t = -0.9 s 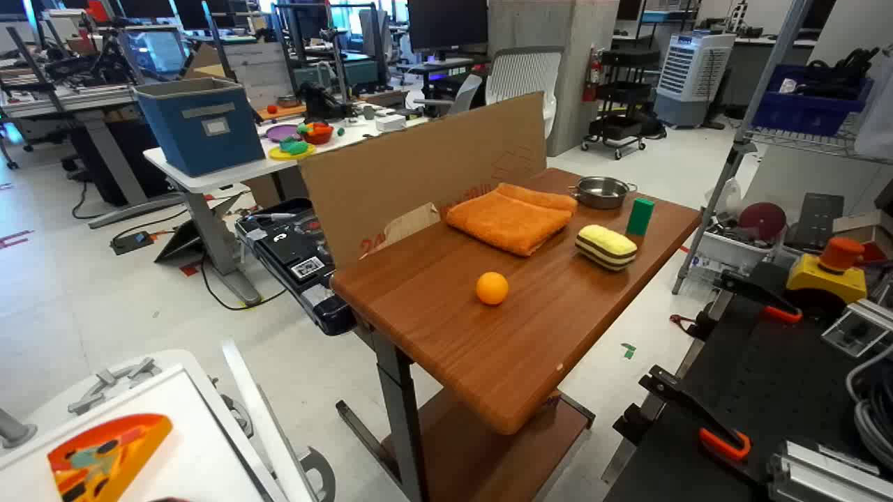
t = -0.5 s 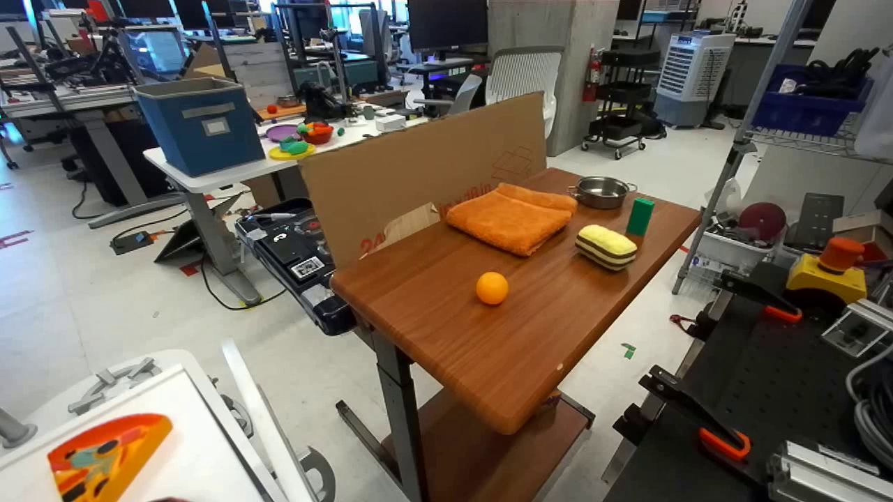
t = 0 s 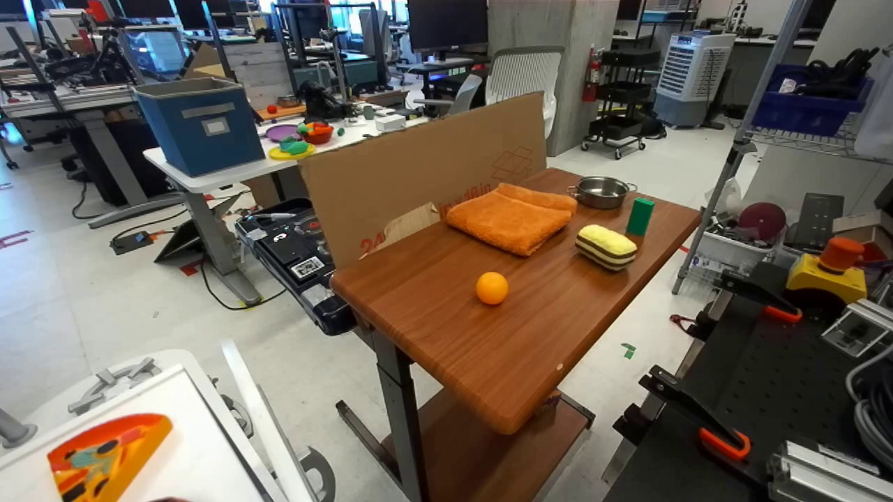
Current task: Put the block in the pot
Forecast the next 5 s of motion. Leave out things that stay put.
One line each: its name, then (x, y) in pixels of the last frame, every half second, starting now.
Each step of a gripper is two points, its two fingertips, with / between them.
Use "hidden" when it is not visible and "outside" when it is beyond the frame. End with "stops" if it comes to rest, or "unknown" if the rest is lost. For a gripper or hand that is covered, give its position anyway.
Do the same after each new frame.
green block: (639, 216) (639, 216) (639, 216) (639, 216) (638, 215) (634, 205) (629, 196) (624, 185) (618, 170) (613, 170) (610, 181)
black robot gripper: outside (756, 169)/(794, 162) (721, 181)/(755, 172) (677, 196)/(706, 184) (638, 208)/(663, 195) (632, 203)/(651, 190) (626, 198)/(640, 186) (620, 190)/(630, 180) (614, 174)/(624, 164) (609, 174)/(618, 165) (606, 187)/(614, 177)

